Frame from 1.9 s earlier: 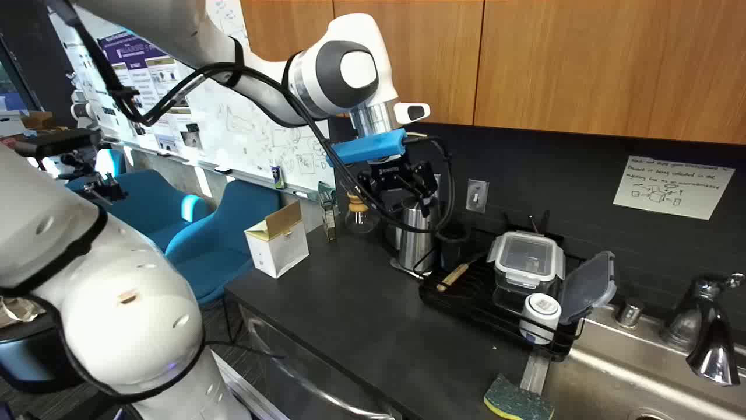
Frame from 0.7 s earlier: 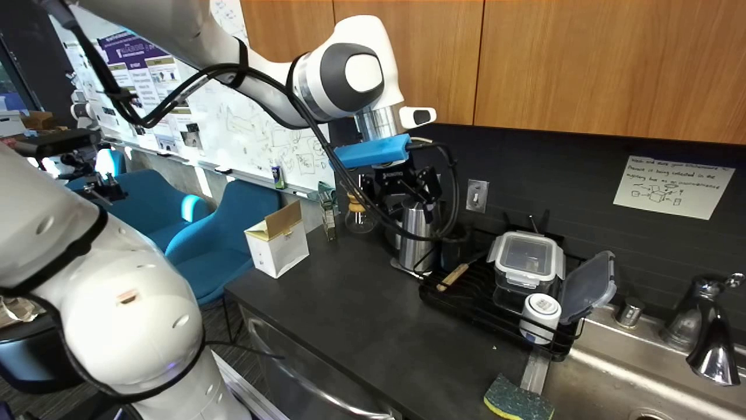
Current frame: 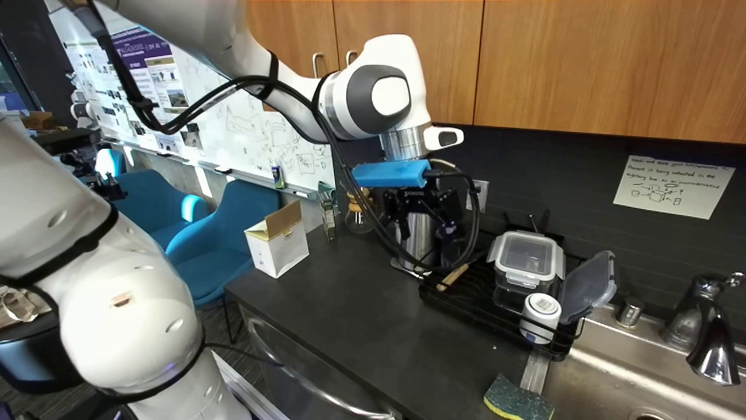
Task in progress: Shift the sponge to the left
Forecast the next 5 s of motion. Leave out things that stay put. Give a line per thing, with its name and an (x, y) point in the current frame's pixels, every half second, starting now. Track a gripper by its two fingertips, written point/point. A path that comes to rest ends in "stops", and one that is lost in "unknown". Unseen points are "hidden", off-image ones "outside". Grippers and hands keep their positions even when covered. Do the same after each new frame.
black two-finger gripper: (404, 239)/(450, 240) (432, 257)/(479, 261) (462, 270)/(513, 278) (496, 285)/(550, 296) (513, 306)/(568, 321) (510, 324)/(565, 343) (501, 334)/(553, 358) (495, 342)/(540, 369) (499, 349)/(533, 380) (505, 350)/(527, 387) (509, 345)/(518, 386)

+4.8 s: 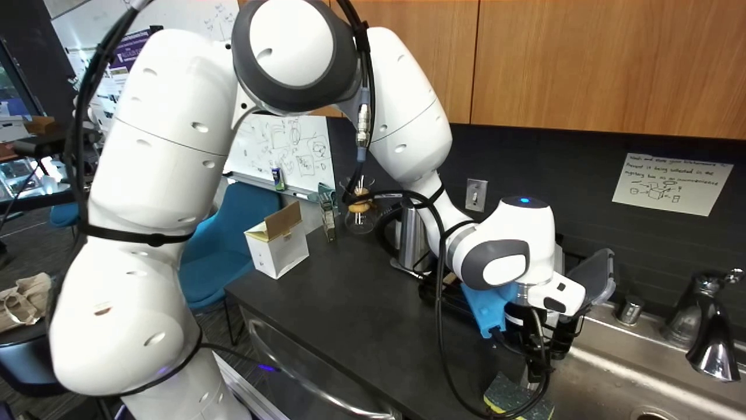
black two-finger gripper: (508, 349)/(521, 388) (510, 340)/(512, 382) (513, 338)/(512, 380) (520, 363)/(519, 404) (524, 381)/(523, 419) (523, 381)/(522, 419) (523, 381)/(522, 419) (523, 382)/(522, 419) (521, 386)/(521, 419) (517, 378)/(517, 419) (519, 377)/(520, 419)

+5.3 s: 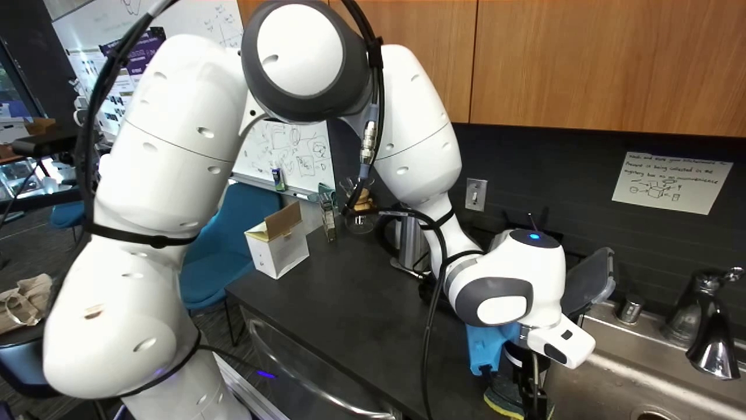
green and yellow sponge: (518, 401) (518, 401) (518, 401) (518, 401) (516, 402) (515, 404) (514, 405) (486, 397) (459, 389) (431, 372) (413, 346)
black two-finger gripper: (521, 384)/(522, 419) (515, 376)/(515, 419) (508, 377)/(507, 419) (506, 383)/(504, 419) (505, 386)/(502, 418) (504, 389)/(500, 416) (504, 392)/(499, 414) (475, 384)/(471, 406) (447, 376)/(444, 399) (420, 361)/(417, 382) (403, 335)/(401, 356)

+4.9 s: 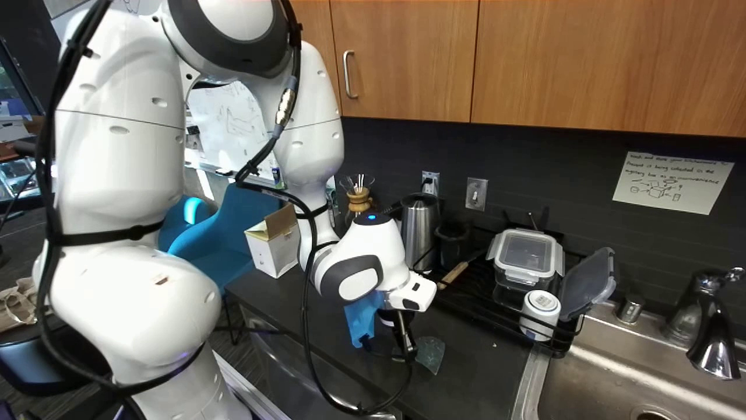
green and yellow sponge: (418, 351) (400, 334) (379, 323) (351, 318) (328, 310) (320, 304) (321, 300) (324, 296) (324, 290) (323, 284) (324, 281)
black two-finger gripper: (408, 339)/(406, 360) (391, 324)/(389, 344) (371, 314)/(371, 334) (342, 310)/(342, 328) (321, 302)/(321, 321) (312, 296)/(312, 314) (313, 292)/(313, 311) (316, 288)/(316, 307) (317, 282)/(317, 301) (316, 277)/(316, 294) (317, 274)/(317, 291)

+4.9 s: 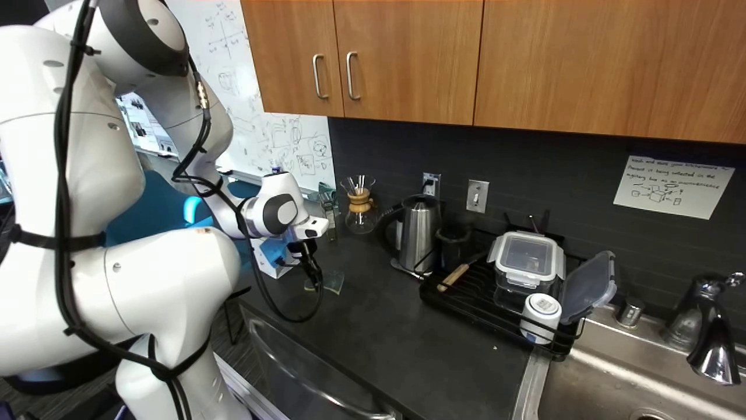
black two-finger gripper: (317, 274)/(317, 292) (317, 272)/(317, 289) (317, 270)/(317, 287) (317, 269)/(317, 285) (316, 267)/(316, 284) (319, 265)/(319, 282) (318, 261)/(320, 283) stops

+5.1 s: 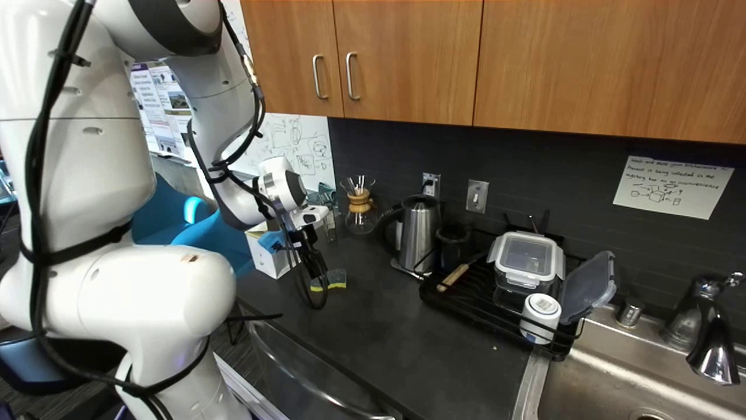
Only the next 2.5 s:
black two-finger gripper: (317, 257)/(325, 288) (319, 258)/(328, 290) (322, 259)/(334, 294) (324, 259)/(339, 293) (326, 255)/(345, 288) (331, 251)/(352, 282)

